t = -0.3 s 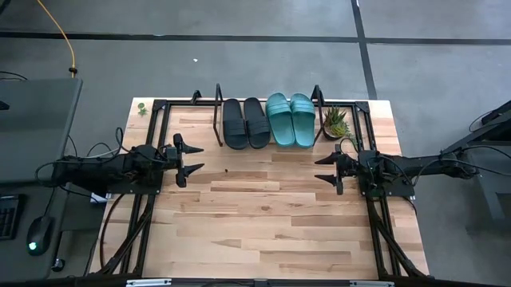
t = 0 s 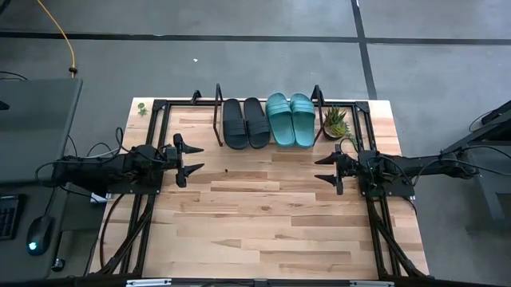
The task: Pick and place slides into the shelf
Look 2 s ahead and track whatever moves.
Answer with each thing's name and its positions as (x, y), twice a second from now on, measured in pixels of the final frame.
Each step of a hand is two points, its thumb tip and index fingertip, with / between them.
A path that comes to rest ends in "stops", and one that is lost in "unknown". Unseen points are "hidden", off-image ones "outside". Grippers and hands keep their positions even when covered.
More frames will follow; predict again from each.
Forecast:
human hand: outside outside outside (7, 245)/(19, 233) (15, 238)/(31, 222)

